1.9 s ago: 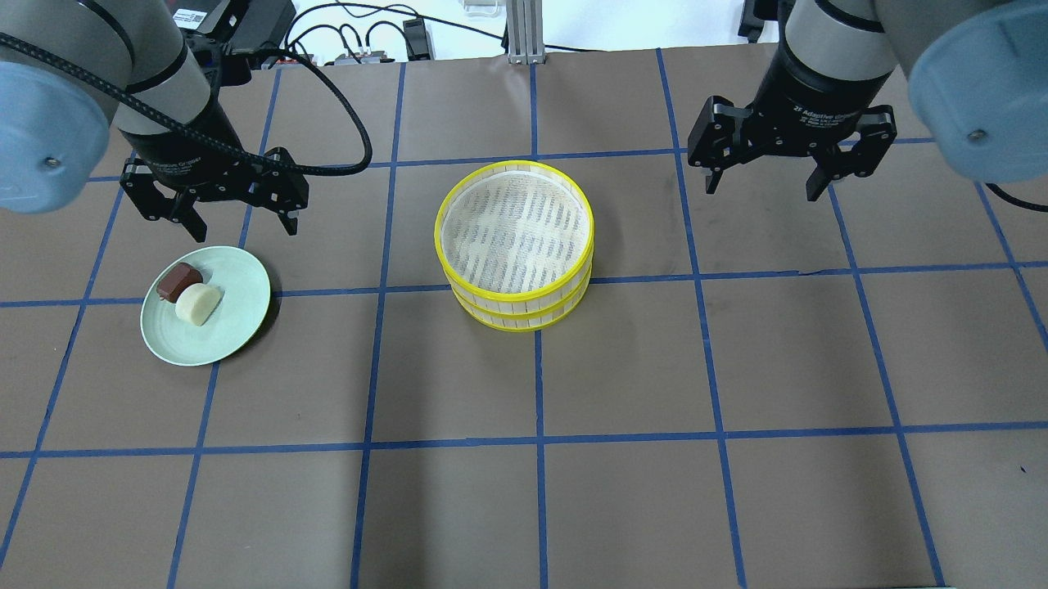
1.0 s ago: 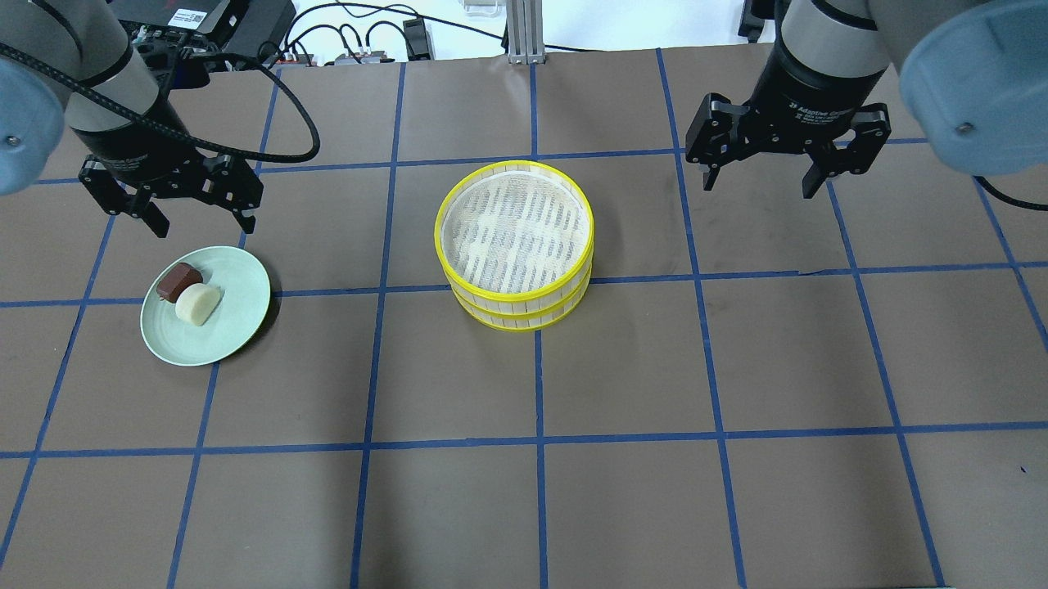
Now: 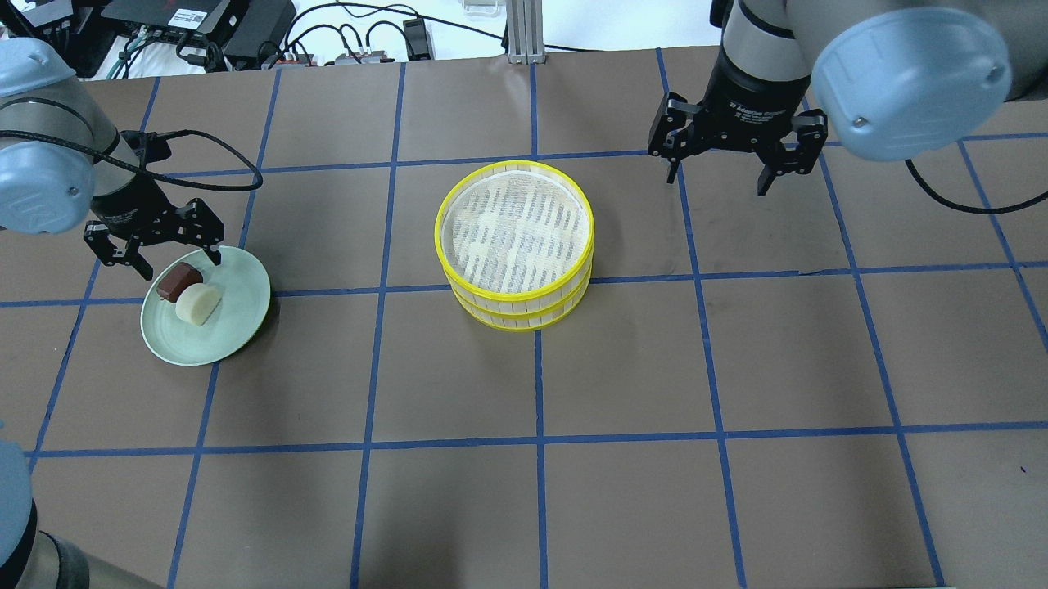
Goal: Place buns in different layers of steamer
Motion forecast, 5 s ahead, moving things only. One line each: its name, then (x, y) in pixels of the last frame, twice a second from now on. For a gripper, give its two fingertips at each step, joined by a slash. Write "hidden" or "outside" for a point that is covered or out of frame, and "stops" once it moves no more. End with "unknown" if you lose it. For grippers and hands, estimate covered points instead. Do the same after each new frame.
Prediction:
white bun: (198, 303) (198, 303) (197, 303) (196, 303) (181, 300) (172, 287) (200, 253) (281, 229) (376, 216) (459, 211) (494, 220)
yellow-rimmed steamer layer: (514, 237) (514, 237) (514, 237) (514, 237) (514, 237) (512, 233) (520, 224) (593, 190) (674, 179) (713, 180) (718, 183)
robot's left gripper: (154, 276)/(217, 262) (170, 286)/(230, 272) (171, 293)/(231, 281) (177, 301)/(222, 293) (182, 303)/(188, 302) (165, 284)/(172, 283) (195, 247)/(201, 247) (276, 223)/(282, 221) (376, 210)/(381, 208) (458, 204)/(463, 201) (494, 217)/(497, 214)
robot's right gripper: (675, 177)/(759, 188) (675, 168)/(757, 179) (620, 173)/(694, 191) (564, 208)/(627, 221) (563, 229)/(617, 238) (583, 236)/(597, 238) (599, 230)/(605, 230) (678, 192)/(685, 193) (779, 175)/(786, 175) (813, 178)/(821, 179) (815, 181)/(823, 181)

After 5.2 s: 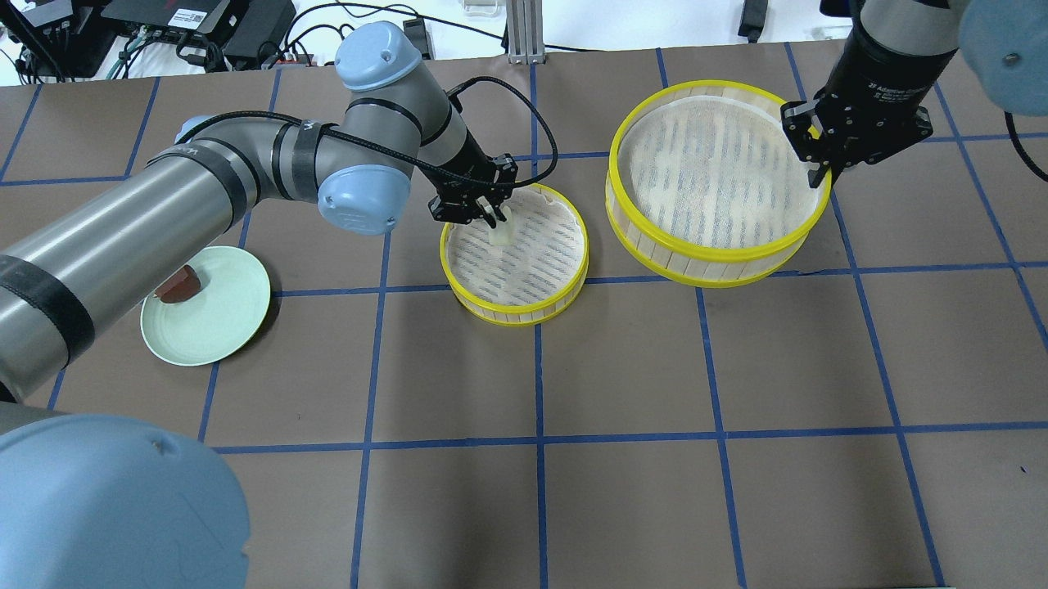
white bun: (498, 226) (535, 216) (532, 222) (529, 226) hidden hidden hidden hidden hidden hidden hidden
brown bun: (177, 285) (177, 285) (177, 285) (177, 285) (177, 285) (177, 285) (177, 285) (178, 286) (180, 288) (175, 288) (159, 268)
yellow-rimmed steamer layer: (719, 183) (717, 182) (656, 175) (589, 175) (528, 192) (519, 209) (511, 226) stops
robot's left gripper: (496, 222)/(500, 218) (472, 222)/(516, 191) (382, 204)/(442, 183) (272, 198)/(336, 187) (164, 228)/(229, 229) (136, 254)/(197, 261) (144, 261)/(198, 274) (158, 270)/(208, 283) (163, 277)/(207, 289) (172, 285)/(179, 287) (154, 265)/(161, 267)
robot's right gripper: (815, 181)/(823, 182) (814, 180)/(821, 181) (775, 180)/(782, 181) (673, 175)/(679, 176) (597, 204)/(603, 205) (589, 225)/(594, 225) (588, 228)/(594, 229) (588, 229)/(594, 230) (586, 227)/(592, 228) (582, 230)/(587, 230) (582, 235)/(587, 235)

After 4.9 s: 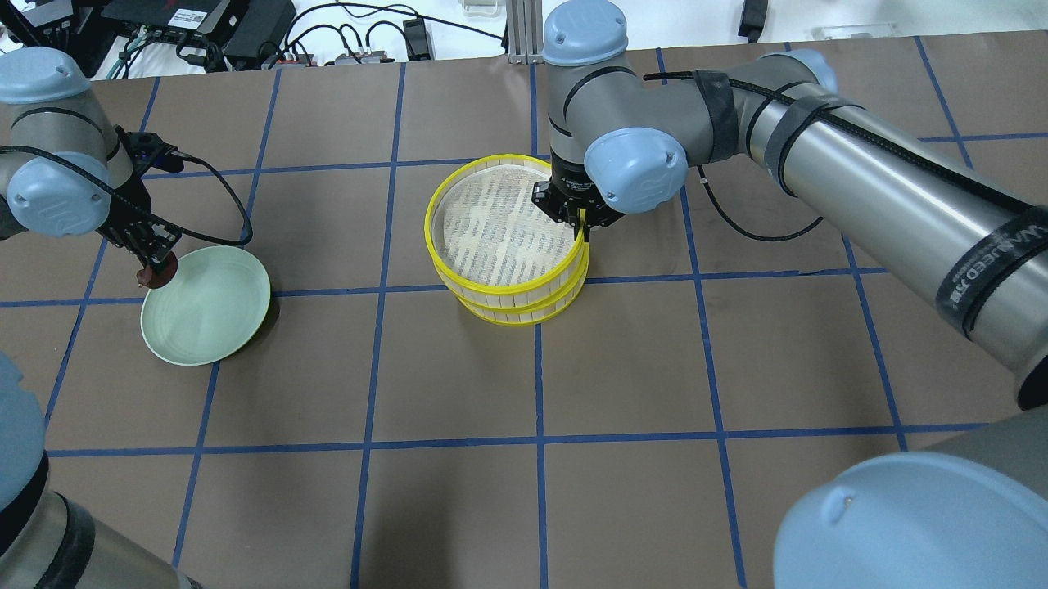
brown bun: (157, 270) (176, 252) (219, 236) (266, 234) (273, 236) (267, 234) (265, 234) (266, 234) (270, 232) (308, 225) (387, 200)
robot's left gripper: (155, 267)/(161, 269) (175, 248)/(181, 249) (216, 230)/(222, 231) (262, 230)/(268, 230) (270, 231)/(276, 231) (264, 229)/(270, 229) (261, 229)/(267, 229) (261, 228)/(267, 228) (266, 228)/(272, 228) (301, 222)/(308, 222) (381, 196)/(387, 194)
robot's right gripper: (581, 234)/(587, 235) (584, 235)/(590, 235) (585, 233)/(591, 233) (588, 229)/(594, 229) (588, 232)/(594, 232) (587, 233)/(593, 233) (587, 232)/(592, 233) (587, 233)/(593, 234) (577, 231)/(601, 234) (577, 205)/(623, 211) (663, 168)/(733, 176)

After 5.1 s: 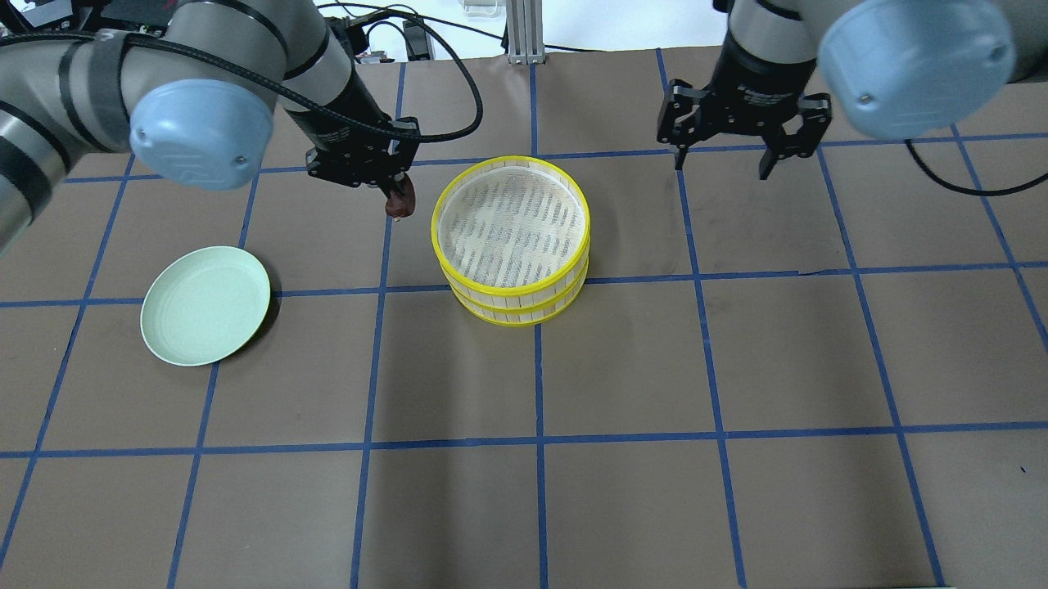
brown bun: (399, 196) (480, 189) (519, 201) (525, 206) (505, 223) stops
robot's left gripper: (393, 193)/(399, 191) (478, 183)/(483, 181) (514, 204)/(519, 201) (490, 209)/(531, 189) (452, 205)/(513, 178) (329, 200)/(402, 181) (237, 203)/(320, 189) (250, 216)/(332, 206) (263, 218)/(344, 207) stops
robot's right gripper: (679, 164)/(756, 173) (749, 162)/(841, 172) (752, 164)/(844, 174) (750, 164)/(842, 175) (748, 164)/(839, 174) (731, 158)/(818, 172) (707, 148)/(789, 165) (702, 147)/(784, 163) (716, 150)/(801, 163) stops

